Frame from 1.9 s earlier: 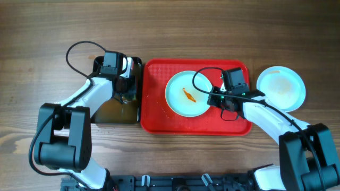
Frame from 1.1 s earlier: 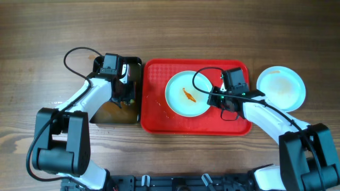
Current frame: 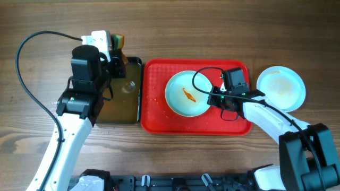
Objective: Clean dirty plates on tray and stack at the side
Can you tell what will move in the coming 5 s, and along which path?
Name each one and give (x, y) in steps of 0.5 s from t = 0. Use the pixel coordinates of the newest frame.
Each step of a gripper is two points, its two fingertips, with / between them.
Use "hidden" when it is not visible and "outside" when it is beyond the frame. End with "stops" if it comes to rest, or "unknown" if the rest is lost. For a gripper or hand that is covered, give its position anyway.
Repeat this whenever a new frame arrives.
pale blue plate with sauce stain: (189, 93) (188, 93) (188, 93) (188, 94) (187, 94) (186, 94) (186, 94) (186, 94) (186, 95) (190, 93) (198, 90)
green and yellow sponge: (117, 44) (118, 48) (183, 81) (198, 95) (180, 84) (142, 76) (141, 74) (168, 82) (175, 80) (164, 78) (150, 80)
robot's left gripper: (118, 51)/(118, 51) (120, 56)/(120, 56) (185, 84)/(185, 84) (199, 98)/(199, 98) (178, 86)/(178, 86) (137, 79)/(137, 79) (134, 82)/(135, 82) (183, 84)/(183, 84) (174, 86)/(174, 86) (156, 72)/(156, 72) (172, 83)/(172, 83)

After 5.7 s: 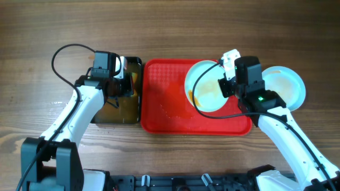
pale blue plate with sauce stain: (208, 86) (210, 90) (212, 93) stops
green and yellow sponge: (131, 83) (129, 90) (127, 95) (127, 95) (125, 93) (124, 91) (123, 91) (122, 93) (122, 93) (123, 93) (125, 92)
robot's left gripper: (130, 87)/(131, 87) (130, 92)/(133, 92) (121, 89)/(136, 89) (130, 85)/(130, 85) (126, 97)/(134, 97) (118, 87)/(132, 85) (125, 82)/(126, 82) (120, 96)/(133, 95) (121, 97)/(134, 95) (116, 92)/(130, 89) (124, 82)/(128, 81)
robot's right gripper: (227, 73)/(228, 73) (224, 68)/(225, 68) (216, 76)/(218, 75) (215, 77)/(216, 76) (215, 77)/(216, 77) (215, 77)/(216, 77) (214, 78)/(215, 77) (225, 86)/(228, 86) (234, 91)/(239, 92) (237, 93)/(243, 96) (233, 98)/(237, 99)

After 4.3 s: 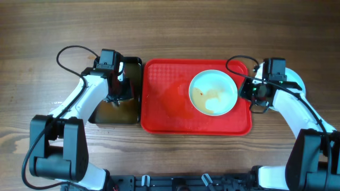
pale blue plate with sauce stain: (213, 92) (213, 92) (213, 92) (211, 88) (216, 89) (221, 91) (215, 84) (215, 88) (213, 88) (213, 89) (220, 78)
robot's left gripper: (120, 95)/(132, 93) (120, 88)/(128, 86) (128, 84)/(129, 84) (124, 92)/(134, 91) stops
robot's right gripper: (239, 92)/(244, 94) (235, 98)/(239, 100) (233, 99)/(235, 99) (232, 98)/(232, 98) (234, 93)/(234, 93) (248, 101)/(248, 101) (238, 92)/(238, 92) (242, 101)/(242, 101) (240, 98)/(240, 98) (237, 95)/(237, 95) (247, 77)/(247, 77)

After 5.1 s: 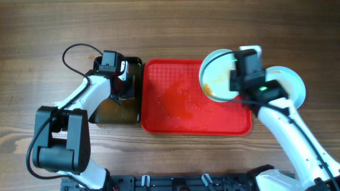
pale blue plate with sauce stain: (222, 75) (210, 67) (212, 64) (246, 66) (272, 82) (281, 89) stops
robot's left gripper: (124, 92)/(134, 91) (124, 92)/(134, 91) (124, 92)/(134, 91) (123, 92)/(134, 91) (123, 92)/(134, 91) (118, 91)/(138, 88) (109, 88)/(133, 82) (102, 101)/(129, 97) (97, 110)/(125, 107) stops
robot's right gripper: (245, 72)/(246, 72) (228, 57)/(229, 57) (229, 53)/(230, 53) (270, 71)/(270, 71) (304, 94)/(305, 95) (289, 84)/(298, 96) (227, 79)/(251, 81) (239, 85)/(267, 84) (241, 90)/(270, 88) (237, 89)/(265, 89) (254, 96)/(289, 93)

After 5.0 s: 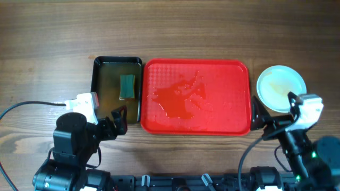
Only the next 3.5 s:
robot's left gripper: (97, 110)/(125, 107) (97, 110)/(125, 107) (97, 110)/(125, 107) (97, 111)/(125, 108) (97, 111)/(125, 107) (90, 106)/(117, 102) (92, 98)/(118, 99) (94, 101)/(121, 102)
robot's right gripper: (254, 96)/(289, 93) (245, 96)/(277, 89) (236, 99)/(266, 94) stops

